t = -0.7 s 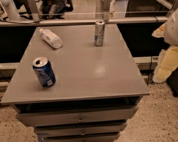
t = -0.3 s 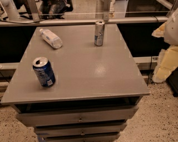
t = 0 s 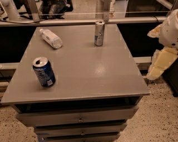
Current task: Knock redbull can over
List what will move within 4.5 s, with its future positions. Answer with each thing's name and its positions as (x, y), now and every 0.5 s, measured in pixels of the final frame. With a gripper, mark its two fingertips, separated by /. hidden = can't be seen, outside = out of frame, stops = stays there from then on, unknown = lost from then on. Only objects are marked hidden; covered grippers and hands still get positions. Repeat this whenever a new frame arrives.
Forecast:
silver and blue Red Bull can: (99, 33) (99, 33) (99, 33) (99, 33) (99, 33) (99, 33) (94, 39) (85, 47) (80, 52) (78, 52)
robot gripper: (149, 78)/(148, 34) (132, 67)/(136, 31) (118, 56)/(128, 27) (106, 47)/(120, 25) (96, 43)/(112, 27) (91, 41)/(105, 30) (89, 41)/(100, 30) (89, 43)/(97, 30) (92, 45)/(98, 30) (99, 46)/(104, 28)

